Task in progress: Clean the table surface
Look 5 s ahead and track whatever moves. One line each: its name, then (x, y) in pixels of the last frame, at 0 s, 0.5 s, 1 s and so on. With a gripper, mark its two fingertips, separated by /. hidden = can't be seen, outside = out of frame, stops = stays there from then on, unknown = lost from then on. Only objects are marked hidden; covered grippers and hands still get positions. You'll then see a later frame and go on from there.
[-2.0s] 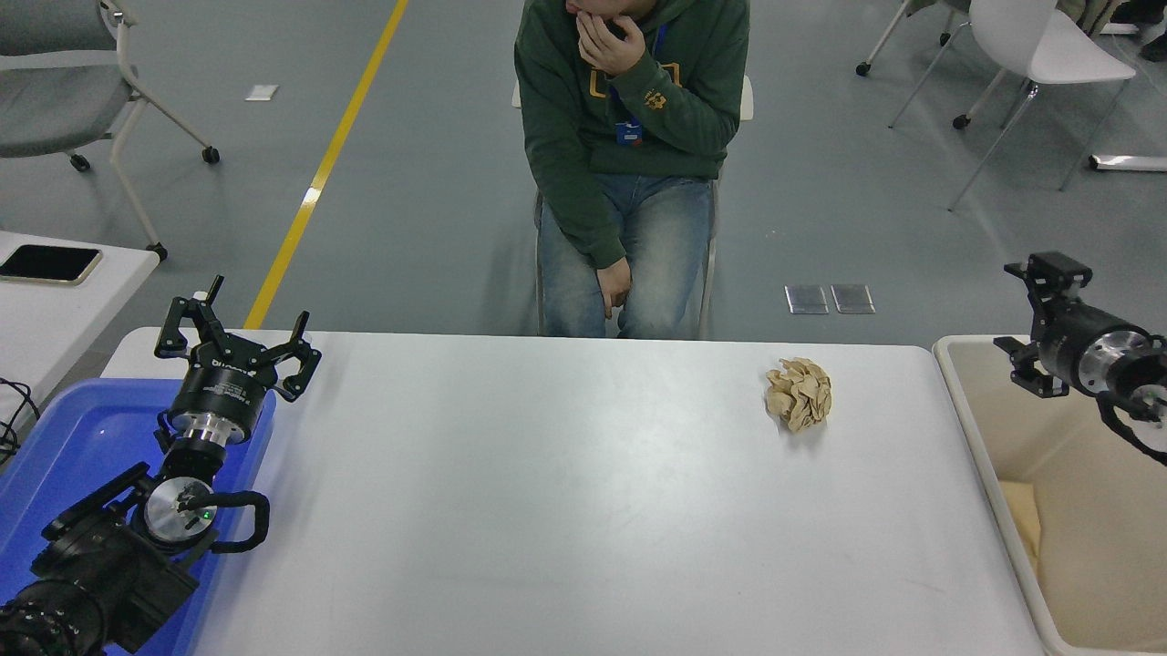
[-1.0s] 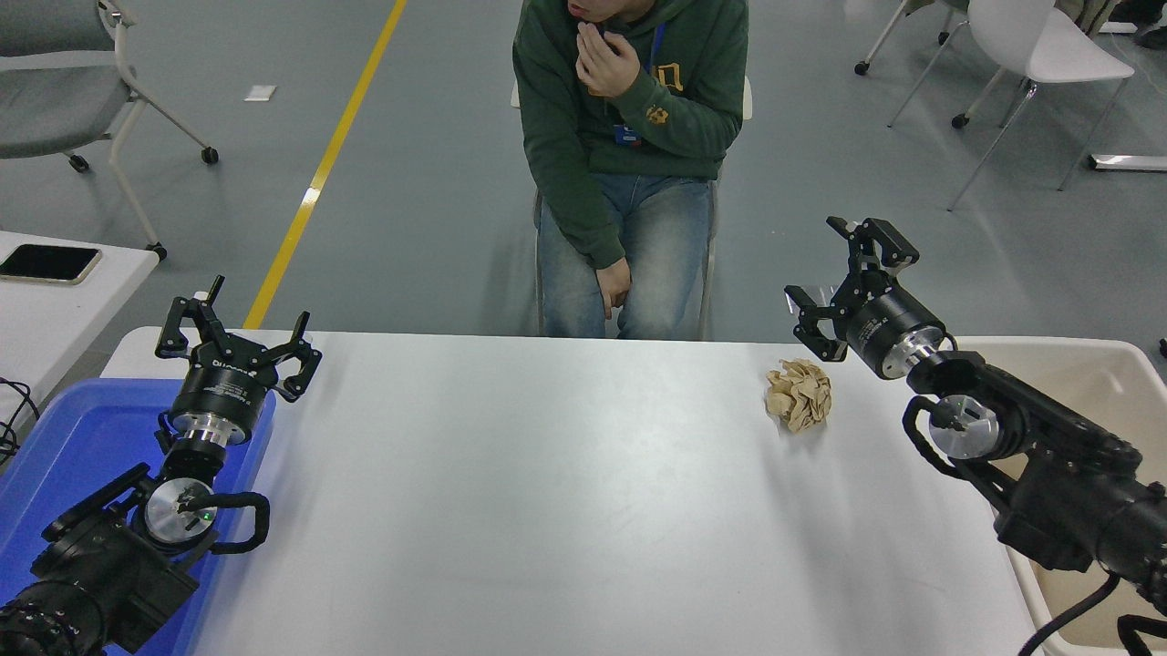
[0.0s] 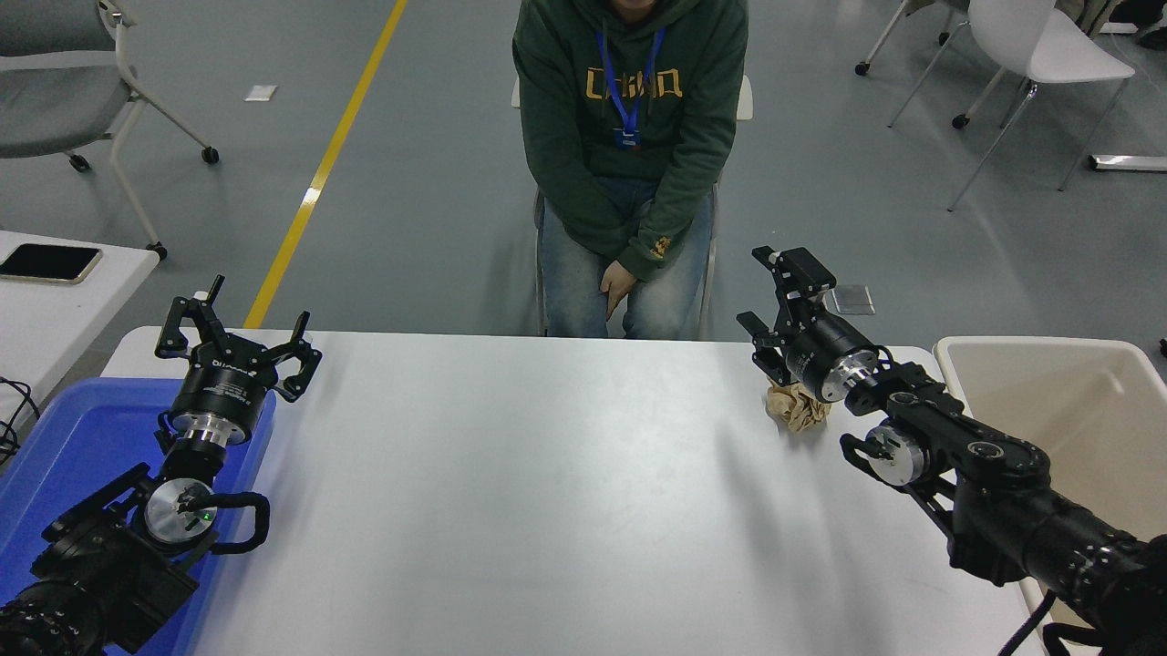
robot's right gripper: (758, 242)/(741, 301) (771, 240)/(737, 298) (774, 250)/(730, 305) (759, 254)/(719, 311) (751, 253)/(747, 312) (741, 310)/(784, 334) (742, 360)/(797, 349) (749, 390)/(803, 363) (776, 415)/(825, 390) (800, 401)/(800, 401) (817, 378)/(817, 378)

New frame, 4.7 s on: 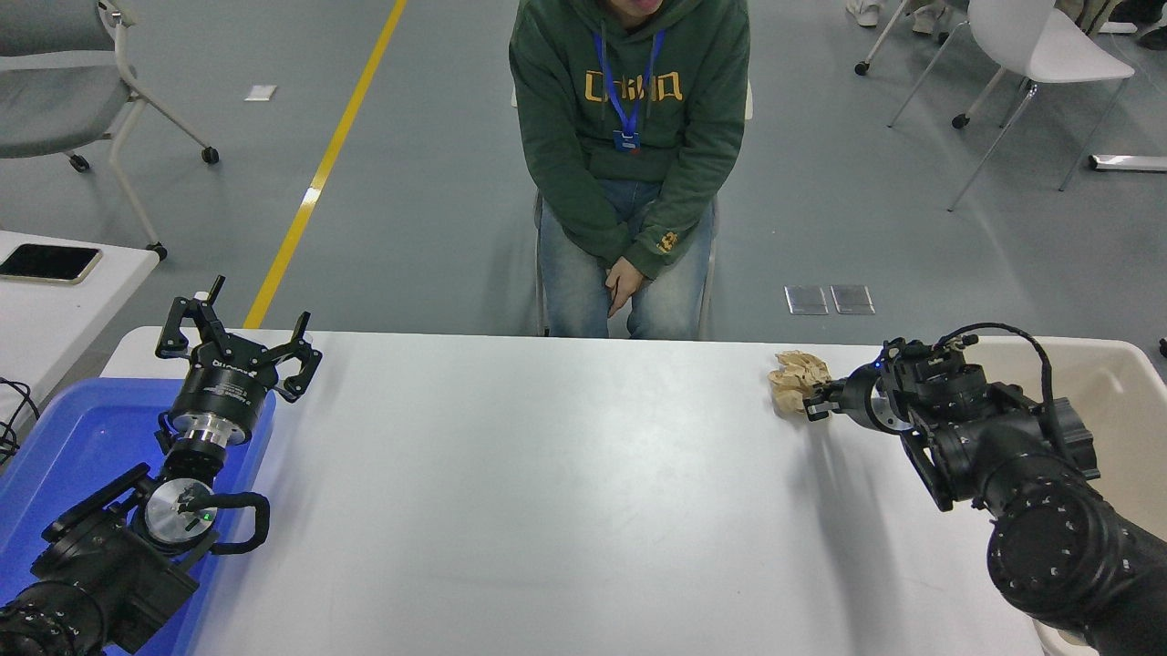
crumpled brown paper ball: (799, 384) (797, 361) (827, 311) (859, 273) (877, 253) (888, 210) (899, 201) (915, 209) (932, 217) (1043, 247) (1131, 317)
robot's right gripper: (812, 391)/(812, 391) (814, 370)/(814, 370) (847, 310)/(847, 310) (878, 282)/(878, 282) (893, 263)/(893, 263) (905, 219)/(905, 219) (918, 208)/(918, 208) (943, 212)/(943, 212) (954, 223)/(954, 223) (1055, 243)/(1055, 243) outside

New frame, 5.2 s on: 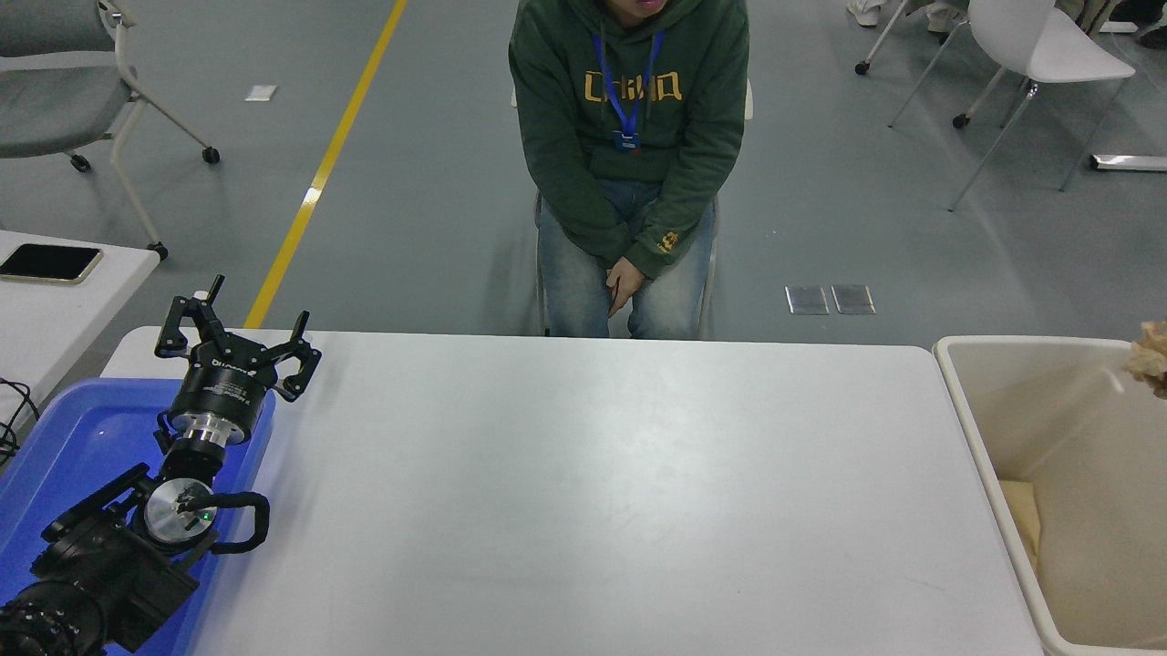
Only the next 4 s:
crumpled brown paper ball: (1162, 359) (1127, 402) (1097, 421) hidden hidden hidden hidden hidden hidden
robot's right gripper: outside (1155, 409)/(1155, 409) (1101, 427)/(1116, 433) (1075, 403)/(1147, 448) (1091, 366)/(1152, 420) (1043, 301)/(1069, 365) (915, 231)/(915, 298) (761, 213)/(745, 279) (717, 208)/(687, 271)

